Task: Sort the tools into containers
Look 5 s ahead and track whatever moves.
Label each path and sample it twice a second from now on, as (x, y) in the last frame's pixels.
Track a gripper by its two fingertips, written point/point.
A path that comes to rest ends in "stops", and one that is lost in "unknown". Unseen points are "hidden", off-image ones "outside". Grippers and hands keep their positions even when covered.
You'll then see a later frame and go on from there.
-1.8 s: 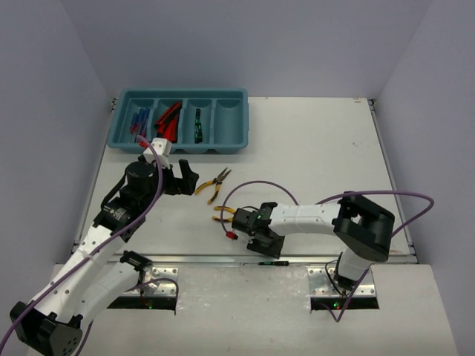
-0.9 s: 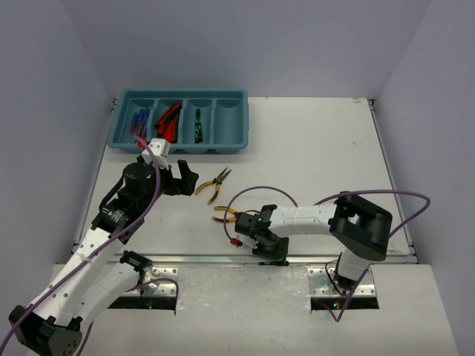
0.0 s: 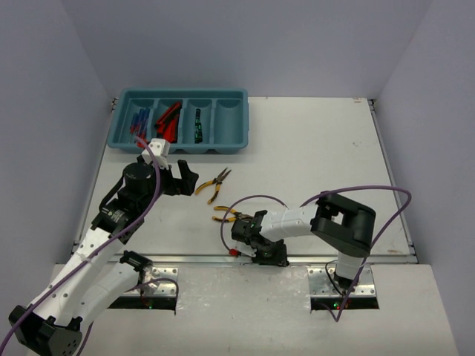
small green and black screwdriver: (268, 263) hidden hidden hidden hidden (216, 131) (200, 118) (199, 121) stops
robot's left gripper: (171, 169)/(197, 175) (171, 169)/(197, 175) (169, 169)/(195, 174) (166, 168)/(192, 172) (163, 167)/(190, 171) (161, 167)/(188, 170) (160, 167)/(187, 169) (161, 167)/(188, 169) (166, 169)/(192, 172) (188, 177)/(212, 181) (192, 185)/(210, 191)
robot's right gripper: (284, 266)/(285, 263) (283, 261)/(283, 259) (275, 250)/(275, 248) (274, 230)/(274, 228) (265, 199)/(266, 197) (229, 154)/(230, 153) (202, 126)/(203, 125) (198, 132)/(202, 130) (203, 121)/(219, 113) (250, 168)/(270, 154) (258, 187)/(275, 171)

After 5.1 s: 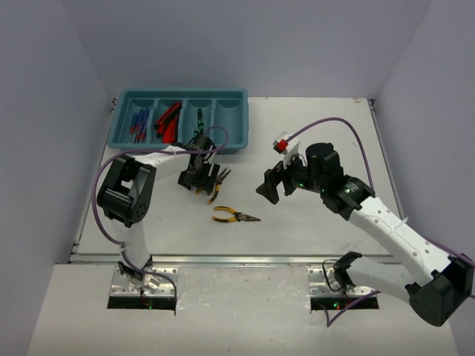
yellow-handled pliers: (215, 185) (212, 179) (223, 190) (226, 174) (223, 117) (224, 110) (229, 122) (229, 129) stops
robot's left gripper: (192, 188)/(208, 193) (202, 191)/(203, 191) (211, 197)/(212, 197) (216, 184)/(217, 184) (212, 117)/(213, 118) (218, 123)/(218, 123) (212, 117)/(233, 118) (217, 152)/(239, 167) (207, 199)/(219, 217) (222, 206)/(226, 213) (227, 212)/(227, 213)
robot's right gripper: (257, 189)/(273, 171) (256, 191)/(271, 173) (254, 189)/(269, 171) (256, 186)/(272, 169) (269, 174)/(291, 158) (267, 176)/(288, 160) (266, 176)/(288, 160) (273, 176)/(296, 160) (276, 178)/(298, 160) stops

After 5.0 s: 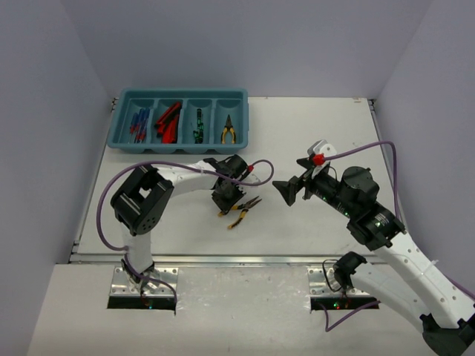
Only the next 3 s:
yellow-handled pliers: (240, 211) (251, 181) (230, 101) (230, 115) (229, 128) stops
robot's left gripper: (227, 212)/(227, 213) (236, 180)/(236, 181) (223, 109)/(224, 109) (221, 123)/(223, 123) (206, 117)/(230, 116) (117, 139)/(148, 128) (113, 173)/(143, 162)
robot's right gripper: (274, 180)/(295, 161) (291, 167)/(319, 154) (303, 160)/(332, 153) (301, 160)/(330, 153) (294, 163)/(322, 155) (310, 169)/(341, 164) (325, 184)/(356, 183)

